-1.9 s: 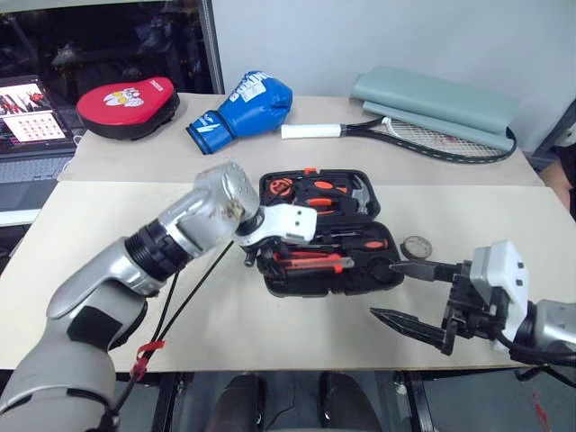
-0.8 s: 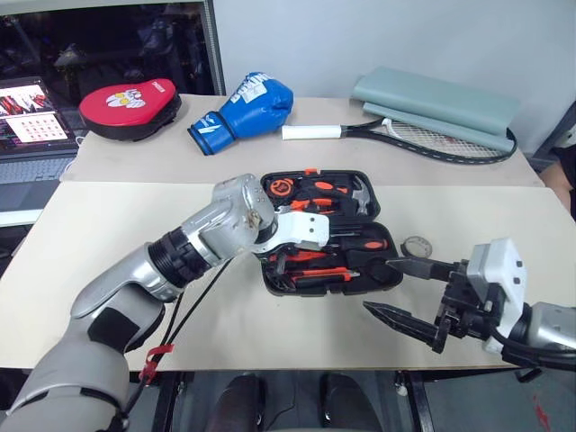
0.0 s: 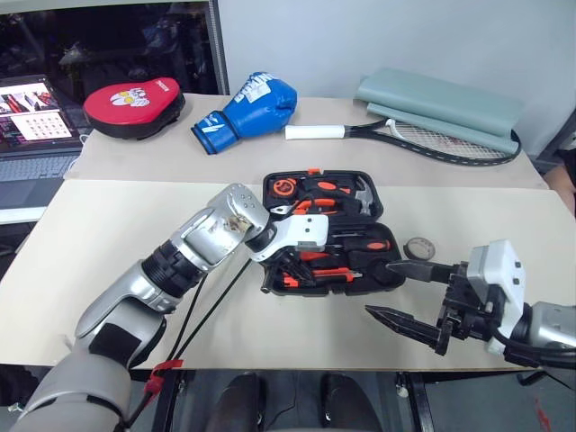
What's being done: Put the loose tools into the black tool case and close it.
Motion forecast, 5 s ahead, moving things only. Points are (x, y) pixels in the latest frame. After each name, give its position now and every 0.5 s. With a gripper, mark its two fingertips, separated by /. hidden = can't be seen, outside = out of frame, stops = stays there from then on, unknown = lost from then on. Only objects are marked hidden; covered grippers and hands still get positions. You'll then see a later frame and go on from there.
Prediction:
roll of black tape: (417, 247) (417, 247) (417, 247) (417, 247) (417, 247) (411, 247) (419, 248) (427, 250) (420, 251) (405, 259) (390, 267)
left gripper: (315, 273)/(311, 283) (312, 272)/(308, 283) (308, 272)/(305, 283) (335, 240)/(328, 263) (289, 187)/(292, 221) (257, 205)/(256, 250) (265, 214)/(262, 262) (273, 223)/(268, 274) (276, 229)/(272, 279) (274, 224)/(271, 270) (272, 218)/(271, 261)
right gripper: (385, 266)/(364, 307) (386, 264)/(365, 305) (386, 262)/(366, 302) (391, 265)/(370, 304) (487, 274)/(455, 301) (492, 255)/(468, 286) (463, 255)/(448, 277) (435, 255)/(427, 268) (417, 251)/(413, 264) (412, 243)/(405, 262) (406, 235)/(397, 261)

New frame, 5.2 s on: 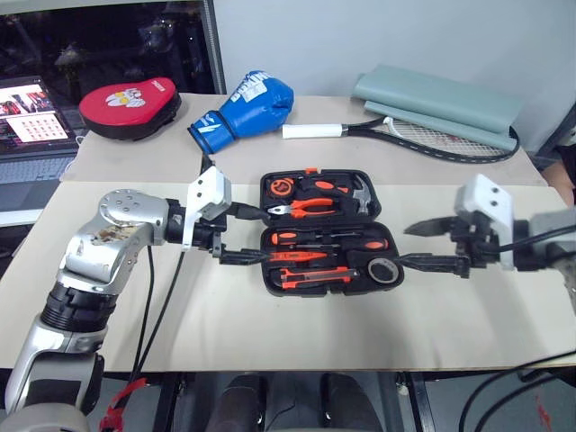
orange utility knife: (318, 277) (316, 279) (313, 282) (305, 296) (301, 328) (302, 328) (303, 329) (305, 330) (304, 331) (302, 334) (300, 336)
roll of black tape: (383, 270) (381, 274) (378, 279) (374, 296) (374, 328) (375, 328) (376, 329) (377, 330) (377, 333) (376, 339) (375, 346)
black tool case: (328, 234) (326, 236) (324, 239) (319, 251) (316, 277) (316, 277) (318, 278) (319, 279) (320, 280) (320, 283) (320, 286)
left gripper: (271, 216)/(271, 257) (258, 231)/(263, 251) (255, 247)/(257, 257) (248, 267)/(247, 271) (237, 289)/(236, 294) (221, 270)/(224, 275) (239, 261)/(240, 266) (257, 252)/(256, 257) (263, 246)/(261, 252) (261, 243)/(260, 248) (259, 241)/(258, 245)
right gripper: (404, 231)/(393, 260) (406, 244)/(400, 257) (397, 249)/(395, 256) (390, 267)/(390, 271) (397, 293)/(395, 299) (414, 280)/(407, 288) (393, 268)/(390, 275) (373, 255)/(374, 261) (365, 249)/(367, 254) (373, 250)/(374, 255) (380, 251)/(381, 256)

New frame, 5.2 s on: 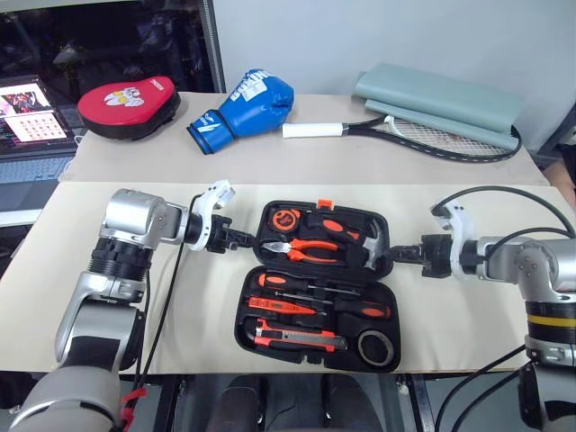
orange utility knife: (299, 337) (299, 337) (302, 332) (316, 305) (321, 291) (313, 295) (304, 299) (307, 300) (310, 301) stops
roll of black tape: (374, 348) (374, 348) (377, 342) (388, 309) (391, 294) (382, 304) (373, 315) (377, 316) (380, 318) (383, 320) (383, 315)
black tool case: (320, 287) (318, 287) (320, 281) (333, 248) (340, 232) (334, 245) (328, 257) (330, 260) (332, 262) (334, 262) (334, 256)
left gripper: (258, 239)/(257, 244) (256, 239)/(256, 244) (257, 237)/(256, 241) (267, 218)/(266, 223) (267, 208)/(270, 214) (244, 206)/(259, 220) (220, 204)/(248, 226) (262, 212)/(271, 224) (295, 220)/(290, 224) (292, 222)/(288, 227) (284, 219)/(282, 224)
right gripper: (383, 251)/(384, 257) (380, 257)/(381, 262) (380, 252)/(381, 256) (393, 224)/(393, 229) (402, 213)/(398, 221) (412, 235)/(396, 257) (423, 257)/(394, 293) (413, 245)/(399, 264) (393, 241)/(395, 246) (395, 244)/(396, 249) (400, 240)/(401, 245)

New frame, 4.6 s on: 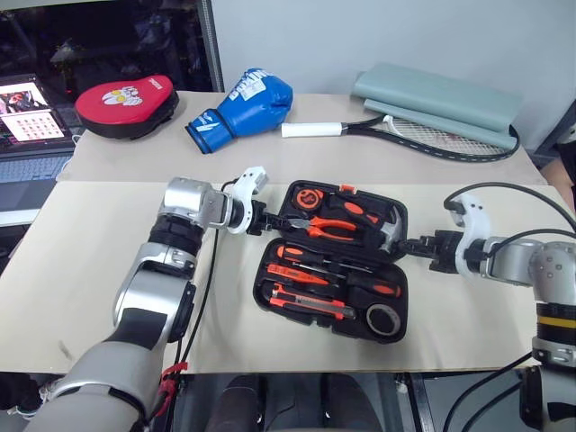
orange utility knife: (312, 303) (311, 299) (314, 288) (314, 285) (307, 296) hidden hidden hidden hidden hidden hidden
roll of black tape: (383, 320) (383, 314) (383, 298) (382, 295) (376, 312) hidden hidden hidden hidden hidden hidden
black tool case: (335, 262) (334, 255) (337, 236) (340, 230) (337, 249) (324, 269) (327, 277) stops
left gripper: (292, 222)/(288, 227) (283, 219)/(280, 223) (278, 207)/(278, 212) (275, 203)/(277, 209) (269, 212)/(273, 221) (223, 216)/(245, 236) (243, 206)/(254, 226) (290, 212)/(291, 219) (292, 224)/(290, 228) (278, 241)/(276, 245) (272, 248)/(270, 252)
right gripper: (396, 244)/(397, 248) (400, 239)/(401, 244) (403, 224)/(402, 229) (406, 221)/(403, 227) (409, 243)/(403, 248) (424, 335)/(411, 374) (397, 352)/(394, 381) (366, 344)/(366, 351) (373, 334)/(372, 337) (393, 327)/(393, 330) (399, 307)/(399, 311)

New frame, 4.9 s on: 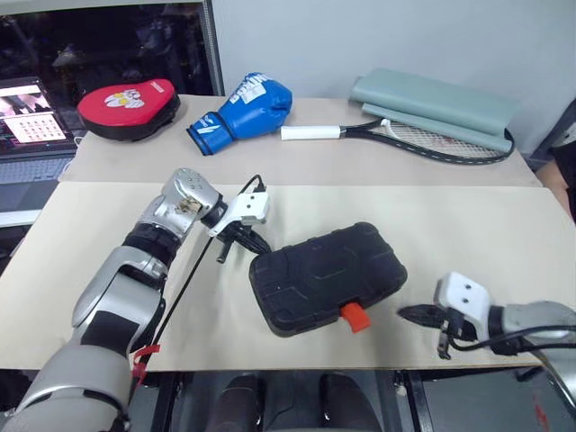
left gripper: (271, 251)/(268, 255) (277, 236)/(275, 239) (297, 235)/(295, 238) (305, 248)/(302, 251) (313, 262)/(310, 265) stops
right gripper: (398, 311)/(398, 314) (404, 294)/(404, 297) (397, 294)/(397, 298) (385, 308)/(385, 312) (373, 322)/(373, 326) (374, 317)/(374, 320) (376, 312)/(376, 316) (378, 309)/(378, 313) (375, 307)/(375, 310) (370, 316)/(370, 320) (365, 317)/(364, 321)

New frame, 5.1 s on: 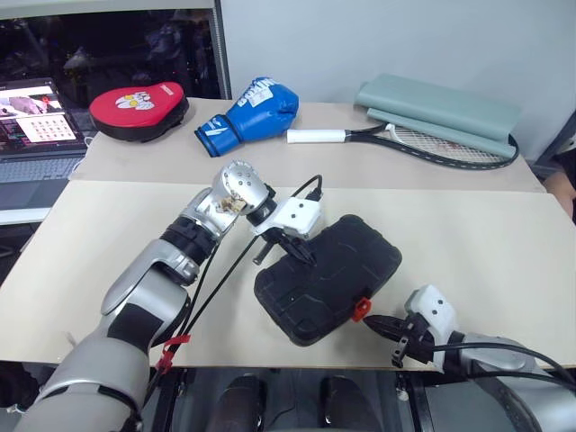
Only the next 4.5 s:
left gripper: (316, 263)/(313, 266) (317, 263)/(315, 266) (321, 263)/(319, 266) (321, 263)/(319, 266) (322, 264)/(319, 266) (319, 262)/(317, 264) (319, 261)/(316, 264) (329, 264)/(326, 267) (271, 239)/(268, 261) (226, 220)/(222, 257)
right gripper: (364, 317)/(363, 320) (364, 309)/(363, 313) (359, 302)/(358, 306) (372, 321)/(371, 324) (359, 317)/(359, 321) (358, 309)/(357, 312) (358, 303)/(357, 307) (352, 296)/(351, 300) (411, 275)/(404, 303) (456, 260)/(445, 307)

